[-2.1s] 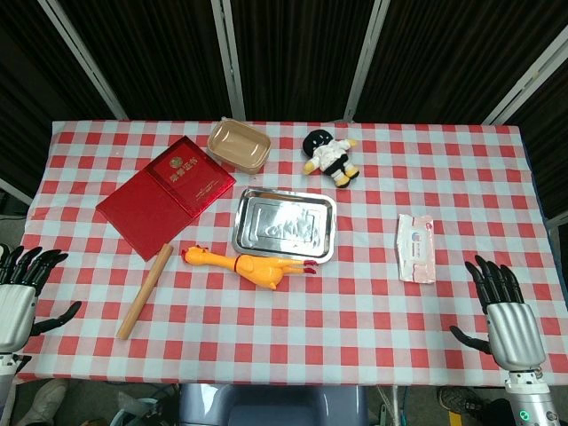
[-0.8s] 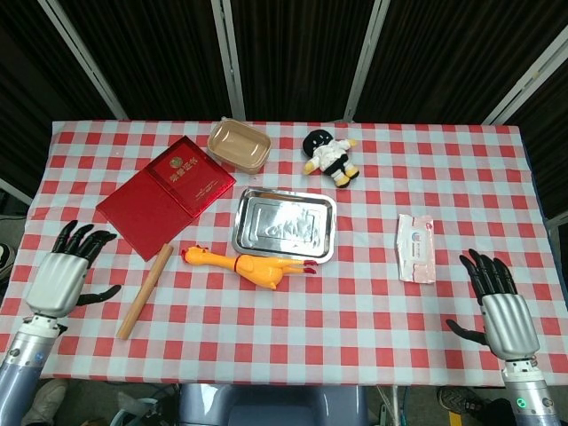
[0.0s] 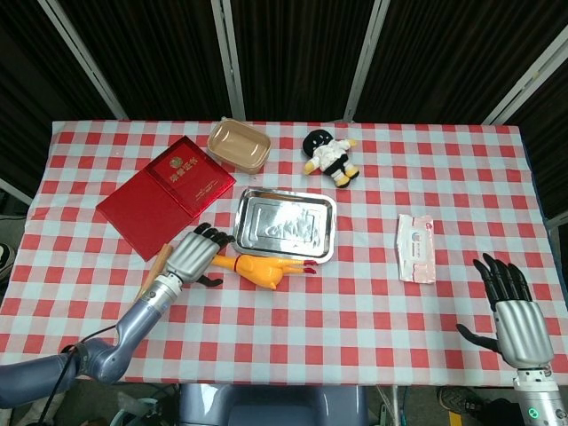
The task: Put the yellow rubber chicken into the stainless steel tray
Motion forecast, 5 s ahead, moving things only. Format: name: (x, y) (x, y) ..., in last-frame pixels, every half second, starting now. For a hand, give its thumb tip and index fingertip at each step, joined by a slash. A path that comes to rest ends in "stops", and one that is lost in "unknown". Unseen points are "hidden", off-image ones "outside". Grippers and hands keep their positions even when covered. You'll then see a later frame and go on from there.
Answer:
yellow rubber chicken: (253, 267) (253, 267) (251, 272) (251, 273) (251, 273) (252, 273) (260, 274) (277, 270) (293, 264) (302, 259) (325, 269)
left robot hand: (222, 281)/(234, 239) (235, 290)/(248, 249) (233, 299)/(248, 258) (235, 294)/(247, 259) (234, 287)/(243, 258) (233, 283)/(239, 260) (240, 280)/(245, 261) (254, 275)/(260, 255) (267, 267)/(273, 247) (275, 262)/(282, 243) (301, 272)/(309, 251)
right robot hand: (458, 326)/(474, 260) (461, 327)/(478, 262) (461, 327)/(478, 261) (463, 327)/(482, 262) (467, 328)/(488, 263) (471, 329)/(493, 264) (468, 329)/(490, 263) (438, 328)/(451, 258) (400, 330)/(398, 254) (375, 335)/(367, 258) (359, 311)/(352, 239)

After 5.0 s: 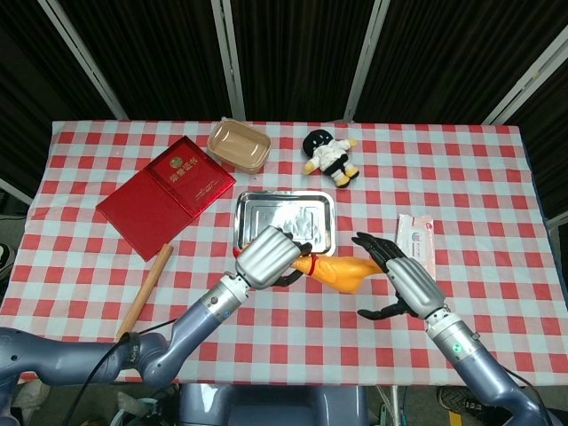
yellow rubber chicken: (325, 269) (335, 271) (345, 272) (343, 271) (340, 269) (342, 269) (346, 270) (352, 266) stops
left robot hand: (301, 272)/(309, 251) (311, 274)/(320, 254) (321, 277)/(330, 256) (320, 281)/(329, 259) (314, 283)/(321, 261) (312, 282)/(318, 261) (313, 279)/(318, 259) (318, 274)/(322, 254) stops
right robot hand: (359, 311)/(352, 239) (356, 304)/(351, 235) (357, 298)/(353, 230) (358, 291)/(355, 231) (359, 284)/(358, 240) (361, 281)/(363, 247) (364, 283)/(367, 250) (371, 286)/(374, 234) (375, 284)/(377, 233) (376, 279)/(379, 247) (376, 279)/(379, 248)

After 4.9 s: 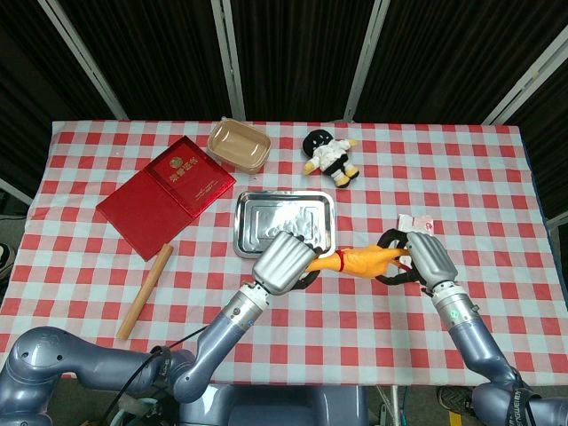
yellow rubber chicken: (351, 262) (350, 267) (352, 260) (358, 264) (356, 264) (355, 264) (352, 268) (343, 261) (307, 241) (281, 217) (290, 224)
left robot hand: (319, 271)/(320, 252) (319, 267)/(320, 248) (320, 264)/(322, 245) (325, 271)/(327, 251) (323, 271)/(325, 251) (322, 274)/(323, 253) (318, 274)/(319, 254) (306, 270)/(306, 250) (273, 252)/(271, 234) (256, 230)/(250, 215) (265, 236)/(262, 216)
right robot hand: (376, 277)/(379, 246) (375, 288)/(377, 256) (375, 297)/(373, 231) (370, 289)/(368, 228) (367, 283)/(368, 249) (370, 282)/(371, 249) (372, 289)/(373, 250) (384, 289)/(385, 221) (422, 274)/(436, 205) (431, 281)/(446, 213) (437, 282)/(454, 214)

